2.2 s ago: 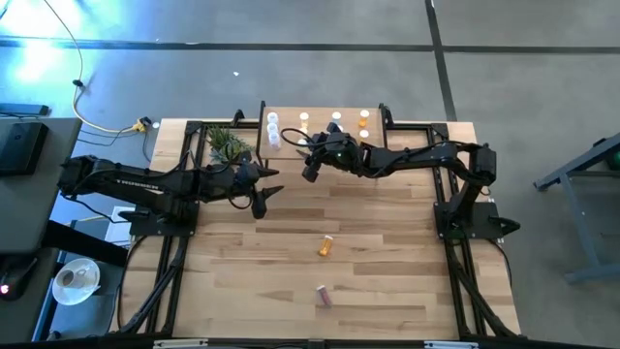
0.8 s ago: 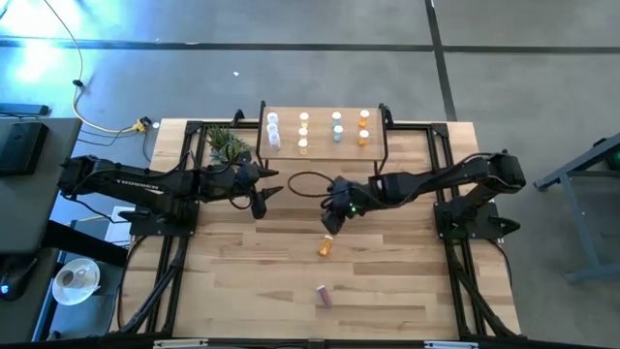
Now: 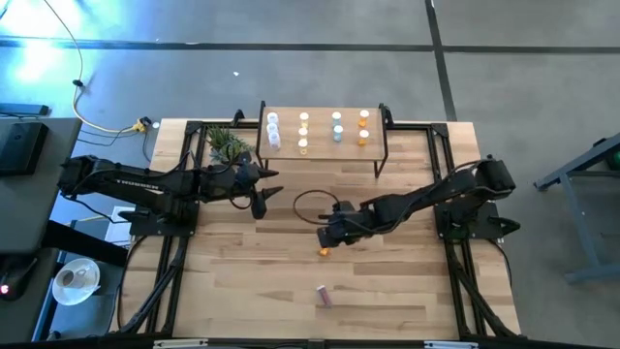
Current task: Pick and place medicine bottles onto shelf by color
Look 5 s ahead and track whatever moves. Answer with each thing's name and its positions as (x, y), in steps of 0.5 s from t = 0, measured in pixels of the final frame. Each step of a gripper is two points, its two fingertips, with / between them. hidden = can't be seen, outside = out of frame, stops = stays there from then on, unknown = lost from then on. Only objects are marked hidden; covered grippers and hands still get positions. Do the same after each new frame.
orange medicine bottle: (325, 246) hidden hidden hidden hidden hidden (325, 207) (325, 191) (316, 190) (310, 192) (309, 192)
robot's left gripper: (279, 174)/(283, 187) (279, 176)/(283, 189) (279, 176)/(283, 189) (279, 176)/(283, 189) (279, 176)/(283, 189) (278, 177)/(283, 190) (287, 186)/(288, 199) (308, 187)/(308, 203) (311, 181)/(310, 196) (314, 186)/(313, 201) (314, 188)/(314, 196)
robot's right gripper: (325, 240)/(334, 238) (321, 248)/(331, 247) (322, 247)/(332, 246) (331, 250)/(341, 248) (335, 250)/(342, 247) (331, 241)/(335, 238) (325, 215)/(328, 210) (325, 196)/(326, 189) (319, 195)/(320, 188) (310, 198)/(311, 192) (309, 198)/(310, 192)

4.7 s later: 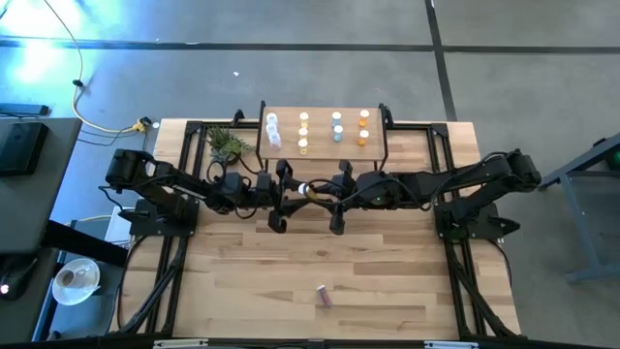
orange medicine bottle: (309, 193) (309, 192) (310, 193) (312, 184) (312, 184) (313, 185) (313, 185) (313, 185) (318, 182) (341, 170) (361, 160)
robot's right gripper: (309, 198)/(310, 192) (309, 199)/(310, 192) (314, 203)/(316, 192) (325, 184)/(329, 172) (312, 180)/(315, 168) (309, 186)/(313, 175) (309, 184)/(311, 177) (309, 184)/(311, 178) (311, 183)/(313, 177) (334, 160)/(337, 154) (354, 159)/(358, 154)

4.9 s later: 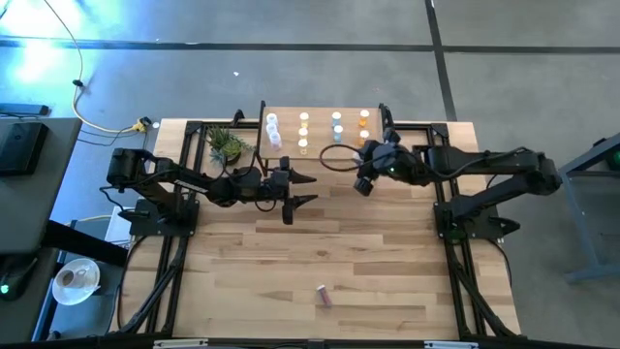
robot's left gripper: (317, 181)/(318, 196) (317, 181)/(318, 196) (317, 181)/(318, 195) (317, 181)/(318, 195) (317, 181)/(318, 195) (317, 181)/(318, 195) (317, 181)/(318, 195) (317, 181)/(318, 195) (317, 181)/(318, 196) (308, 182)/(309, 196) (293, 204)/(294, 217)
robot's right gripper: (352, 157)/(355, 151) (361, 157)/(365, 153) (359, 150)/(363, 146) (359, 149)/(363, 145) (360, 148)/(366, 143) (360, 148)/(366, 143) (360, 149)/(366, 143) (359, 149)/(367, 142) (362, 145)/(370, 138) (355, 180)/(359, 170) (341, 216)/(345, 204)

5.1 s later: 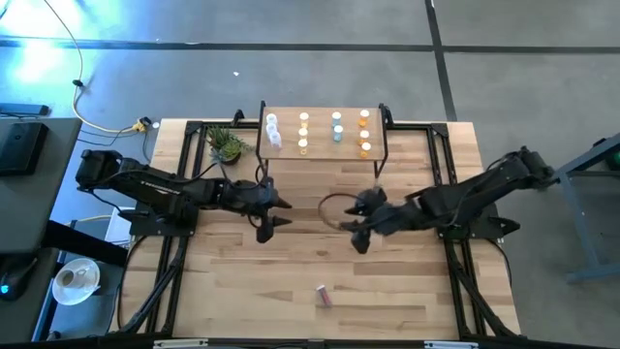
robot's left gripper: (292, 207)/(292, 220) (289, 210)/(289, 223) (277, 214)/(279, 226) (267, 214)/(270, 226) (268, 213)/(271, 224) (268, 213)/(271, 225) (267, 213)/(270, 225) (262, 216)/(264, 228) (261, 225)/(262, 239) (253, 236)/(251, 250) (246, 230)/(243, 243)
robot's right gripper: (340, 222)/(345, 211) (331, 251)/(337, 241) (321, 280)/(326, 270) (317, 288)/(323, 279) (316, 292)/(323, 283) (318, 294)/(325, 286) (322, 290)/(329, 284) (324, 289)/(328, 285) (313, 281)/(317, 275) (307, 257)/(311, 250) (307, 220)/(311, 213)

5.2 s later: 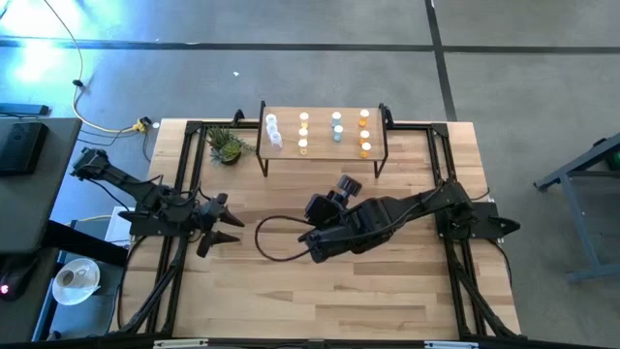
purple medicine bottle: hidden (335, 171) hidden hidden hidden (339, 159) (334, 154) (333, 149) stops
robot's right gripper: (314, 206)/(318, 199) (329, 173)/(334, 166) (340, 161)/(346, 155) (363, 160)/(369, 156) (343, 171)/(349, 167) (333, 157)/(338, 152) (327, 153)/(330, 147) (330, 146)/(334, 140) (330, 146)/(335, 140) stops

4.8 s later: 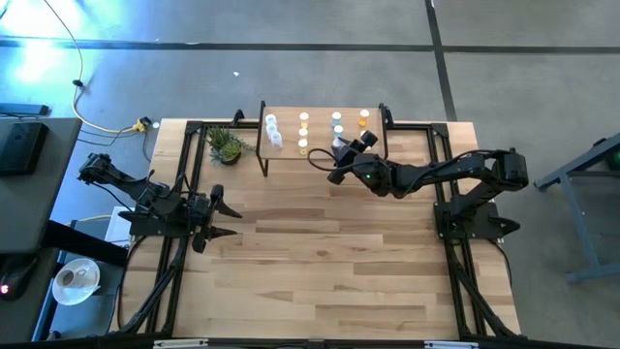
robot's left gripper: (242, 219)/(238, 233) (242, 219)/(238, 233) (243, 214)/(239, 228) (244, 203)/(243, 217) (247, 203)/(246, 217) (247, 205)/(246, 219) (247, 204)/(246, 219) (245, 193)/(245, 207) (238, 160)/(243, 174) (245, 127)/(255, 138) (262, 124)/(273, 131)
robot's right gripper: (332, 146)/(338, 139) (332, 146)/(339, 137) (333, 144)/(342, 135) (349, 160)/(354, 149) (354, 192)/(358, 181) (367, 198)/(370, 188) (374, 207)/(376, 196) stops

